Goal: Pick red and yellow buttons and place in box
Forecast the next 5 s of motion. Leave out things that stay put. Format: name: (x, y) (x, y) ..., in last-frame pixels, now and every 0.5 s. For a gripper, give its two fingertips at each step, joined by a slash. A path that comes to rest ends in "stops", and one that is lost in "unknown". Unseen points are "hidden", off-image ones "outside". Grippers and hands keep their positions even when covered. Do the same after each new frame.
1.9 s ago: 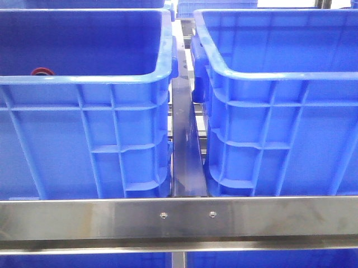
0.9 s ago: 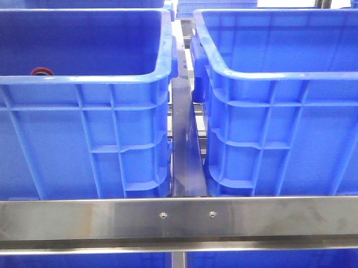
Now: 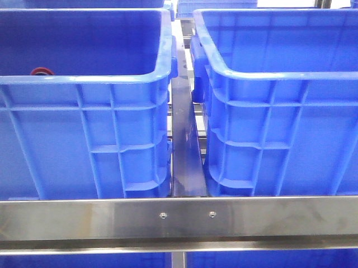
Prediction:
red push button: (42, 76) (42, 76) (42, 76) (42, 76) hidden (41, 74) (61, 26) hidden hidden hidden hidden
left gripper: outside outside outside (11, 88)/(60, 87) (18, 103)/(59, 101) (21, 96)/(48, 95) (41, 47)/(64, 47) outside outside outside outside

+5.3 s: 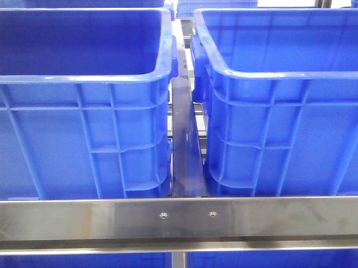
red push button: hidden hidden hidden hidden hidden hidden hidden (281, 1) (274, 29) (265, 65) hidden
right gripper: outside outside outside outside outside outside outside outside (270, 23)/(283, 44) (258, 54)/(271, 70) (255, 65)/(268, 81)

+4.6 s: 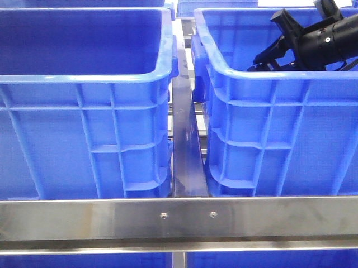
right gripper: (255, 61)/(267, 76) (255, 66)/(268, 82) (256, 70)/(271, 88) (261, 72)/(282, 93) (277, 47)/(304, 68) outside outside outside outside outside outside

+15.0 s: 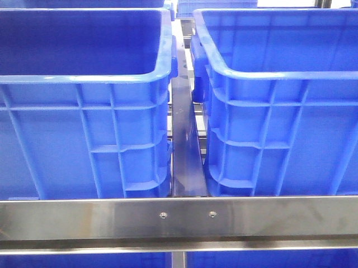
yellow push button: hidden (340, 50) (329, 63) (325, 72) (327, 73) hidden hidden hidden hidden hidden hidden
right gripper: outside (340, 28)/(356, 46) (323, 48)/(338, 64) (314, 59)/(329, 74) (316, 62)/(332, 75) (316, 59)/(335, 75) (315, 56)/(339, 74) outside outside outside outside

